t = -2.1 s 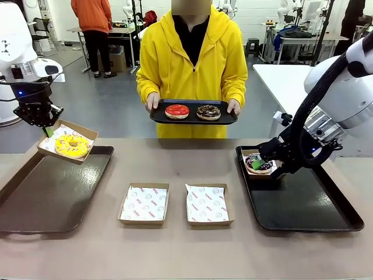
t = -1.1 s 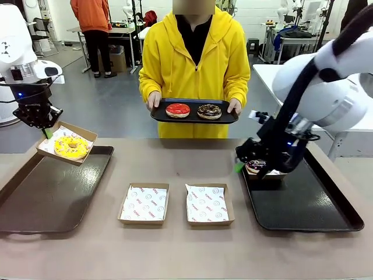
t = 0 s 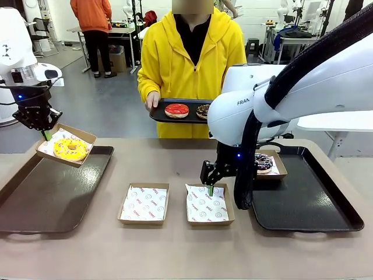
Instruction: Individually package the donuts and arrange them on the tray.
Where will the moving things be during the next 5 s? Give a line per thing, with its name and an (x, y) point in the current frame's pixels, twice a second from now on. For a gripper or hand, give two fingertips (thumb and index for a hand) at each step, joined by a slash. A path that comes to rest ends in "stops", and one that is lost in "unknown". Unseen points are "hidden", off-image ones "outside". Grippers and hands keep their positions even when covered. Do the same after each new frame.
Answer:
yellow sprinkled donut: (71, 149) (71, 150) (78, 157) (82, 157) (85, 158) (85, 161) (85, 162) (84, 166) stops
paper-lined cardboard box: (66, 146) (67, 147) (74, 154) (78, 154) (81, 156) (82, 158) (82, 159) (80, 164) stops
paper-lined cardboard box: (209, 205) (209, 205) (209, 205) (209, 205) (209, 205) (209, 205) (209, 205) (209, 205) (209, 204) (207, 194) (204, 167)
robot's left gripper: (48, 139)/(48, 139) (48, 140)/(48, 140) (55, 148)/(55, 148) (59, 149)/(59, 149) (63, 150)/(63, 150) (65, 152)/(65, 152) (70, 153)/(60, 152) (71, 152)/(59, 152) (76, 150)/(54, 149) (76, 146)/(51, 147) (57, 118)/(37, 131)
robot's right gripper: (241, 193)/(211, 194) (241, 193)/(212, 194) (246, 201)/(217, 202) (246, 202)/(217, 201) (245, 204)/(217, 202) (245, 203)/(216, 202) (236, 207)/(223, 206) (230, 207)/(226, 207) (228, 207)/(228, 207) (227, 204)/(227, 204) (226, 164)/(226, 164)

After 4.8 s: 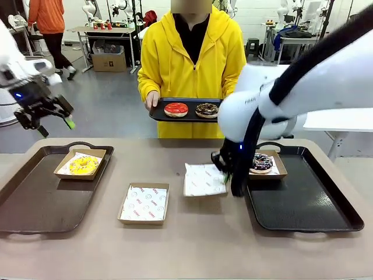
paper-lined cardboard box: (206, 181) (201, 147) (194, 141) (194, 144) (194, 145) (194, 146) (194, 147) (194, 147) (194, 146) (196, 141) (232, 127)
chocolate sprinkled donut: (207, 110) (206, 111) (206, 111) (205, 110) (204, 108) (187, 117) (190, 139) (192, 144) (192, 145) (194, 139) (228, 126)
red glazed donut: (176, 110) (175, 110) (175, 111) (173, 110) (172, 111) (173, 111) (177, 112) (175, 114) (167, 116) (160, 115) (160, 116)
small black serving tray: (192, 110) (192, 110) (192, 111) (190, 110) (189, 111) (191, 111) (193, 112) (192, 113) (183, 115) (176, 115) (177, 115)
hand on the left: (154, 106)/(149, 109) (154, 105)/(149, 109) (158, 99)/(149, 109) (191, 102)/(187, 111) (205, 103)/(206, 111) (190, 111)/(193, 121) (195, 134)/(199, 143) (165, 111)/(160, 123) (145, 109)/(140, 115) (137, 110)/(133, 114) (138, 110)/(133, 115)
hand on the right: outside outside (230, 111)/(234, 114) (228, 110)/(233, 114) (228, 110)/(233, 114) (229, 111)/(233, 114) (230, 111)/(235, 115) (228, 111)/(233, 115) outside outside (214, 112)/(221, 115)
robot's left gripper: (73, 131)/(49, 138) (26, 109)/(16, 131) outside (3, 129)/(1, 157) (2, 128)/(0, 157) (2, 128)/(0, 157) (2, 128)/(0, 157) (2, 128)/(0, 157) (2, 128)/(0, 157) (5, 128)/(2, 156) (37, 111)/(23, 136)
robot's right gripper: (227, 184)/(226, 184) (222, 144)/(222, 144) (214, 141)/(213, 141) (214, 145)/(214, 145) (214, 145)/(213, 145) (213, 145)/(213, 145) (213, 145)/(213, 145) (214, 145)/(213, 145) (213, 145)/(213, 145) (215, 141)/(214, 141) (254, 124)/(253, 124)

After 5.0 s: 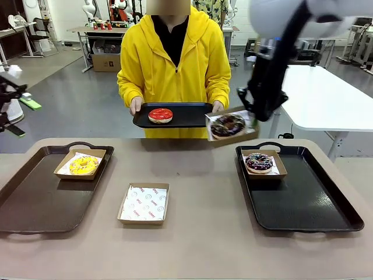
paper-lined cardboard box: (232, 127) (264, 154) (286, 173) (287, 176) (287, 178) (287, 178) (287, 178) (289, 181) (298, 191) (305, 195) (306, 197)
chocolate sprinkled donut: (228, 126) (258, 153) (279, 174) (280, 177) (280, 178) (280, 178) (280, 178) (283, 182) (292, 192) (298, 196) (300, 198)
red glazed donut: (160, 116) (168, 115) (174, 114) (176, 113) stops
small black serving tray: (177, 115) (185, 114) (191, 113) (193, 113) stops
hand on the left: (138, 110)/(133, 115) (145, 109)/(141, 113) (151, 107)/(147, 112) (153, 107)/(149, 112) stops
hand on the right: (214, 112)/(221, 115) (220, 112)/(228, 115) (226, 112)/(234, 115) (228, 112)/(236, 115) (230, 113)/(237, 115) (232, 113)/(238, 116) stops
robot's left gripper: (37, 111)/(23, 136) (85, 132)/(61, 145) (107, 164)/(80, 169) (129, 182)/(102, 184) (134, 196)/(107, 192) (133, 193)/(106, 190) (133, 193)/(106, 190) (132, 192)/(104, 189) (128, 195)/(99, 192) (131, 201)/(102, 197) (136, 195)/(107, 193)
robot's right gripper: (254, 124)/(253, 124) (294, 158)/(293, 158) (307, 174)/(307, 174) (308, 179)/(307, 179) (308, 178)/(308, 177) (308, 178)/(308, 178) (308, 178)/(308, 178) (310, 179)/(310, 179) (318, 191)/(318, 191) (326, 196)/(326, 196) (328, 198)/(327, 197)

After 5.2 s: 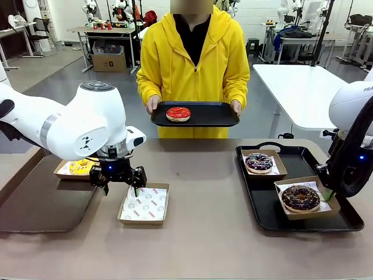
paper-lined cardboard box: (145, 204) (145, 204) (145, 204) (145, 204) (145, 204) (146, 202) (149, 195) (155, 165) (160, 146) stops
hand on the left: (154, 108)/(151, 113) (155, 108)/(151, 114) (155, 108)/(151, 114) (155, 108)/(151, 113) (155, 108)/(151, 113) (154, 107)/(151, 112) (153, 106)/(150, 111) (153, 105)/(150, 111) (158, 103)/(153, 109) (186, 104)/(181, 112) (191, 113)/(186, 121)
robot's left gripper: (137, 195)/(108, 194) (137, 197)/(108, 196) (137, 199)/(109, 198) (125, 201)/(123, 201) (130, 201)/(122, 201) (127, 201)/(127, 201) (131, 193)/(131, 193) (135, 160)/(135, 160) (142, 140)/(142, 140) stops
robot's right gripper: (328, 198)/(327, 198) (327, 200)/(326, 199) (324, 198)/(324, 198) (328, 200)/(320, 199) (338, 199)/(313, 195) (342, 198)/(311, 193) (338, 196)/(309, 188) (370, 164)/(356, 139) outside outside outside

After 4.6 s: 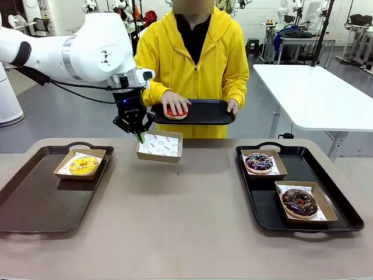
paper-lined cardboard box: (160, 146) (160, 146) (160, 146) (160, 147) (159, 148) (157, 149) (127, 155) (76, 164) (69, 167) (62, 169) (45, 178)
red glazed donut: (175, 112) (174, 121) (172, 131) (170, 138) (166, 142) (162, 146) (133, 153) (87, 161) (80, 165) (74, 168) (55, 177)
small black serving tray: (192, 112) (193, 112) (193, 113) (191, 114) (187, 115) (182, 116) (180, 116) (178, 116) (199, 110) (220, 104) (240, 97)
hand on the left: (191, 104)/(187, 113) (191, 115)/(186, 123) (190, 127)/(184, 134) (183, 131)/(178, 137) (167, 121)/(163, 127) (151, 112)/(148, 118) (142, 110)/(139, 115) (138, 113)/(134, 118) (164, 110)/(161, 115) (190, 106)/(188, 112) (218, 103)/(217, 108)
hand on the right: (228, 111)/(235, 114) (229, 111)/(235, 115) (229, 112)/(235, 115) (227, 112)/(233, 116) (223, 113)/(229, 116) (219, 114)/(225, 117) (216, 114)/(222, 117) (214, 114)/(220, 116) (227, 103)/(234, 106) (239, 93)/(248, 95) (249, 84)/(258, 85)
robot's left gripper: (142, 142)/(142, 142) (143, 142)/(142, 142) (143, 142)/(142, 142) (143, 142)/(142, 142) (143, 142)/(142, 142) (143, 142)/(142, 142) (114, 140)/(114, 140) (62, 153)/(61, 153) (43, 162)/(43, 162) (43, 163)/(43, 163) (31, 167)/(30, 167)

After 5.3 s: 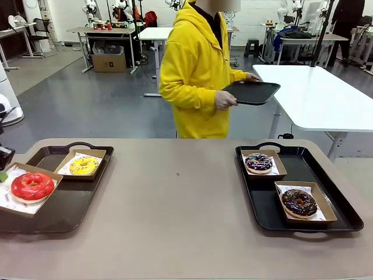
paper-lined cardboard box: (25, 190) (29, 197) (34, 197) (36, 205) stops
red glazed donut: (33, 187) (39, 195) (45, 195) (44, 201) stops
small black serving tray: (249, 93) (271, 90) (294, 96) (305, 103) (314, 107) (318, 108) stops
hand on the left: (237, 100)/(237, 105) (272, 99)/(276, 104) (297, 101)/(303, 108) (308, 108)/(315, 114) (313, 110)/(325, 114) (315, 112)/(328, 115) stops
hand on the right: (251, 79)/(260, 80) (257, 76)/(265, 75) (270, 83)/(279, 83) (283, 90)/(291, 86) (291, 96)/(300, 91) (296, 98)/(304, 93) stops
robot's left gripper: (3, 179)/(3, 179) (8, 187)/(8, 187) (16, 189)/(16, 189) (23, 188)/(10, 188) (27, 189)/(7, 189) (31, 186)/outside (30, 169)/(3, 175) outside outside outside outside

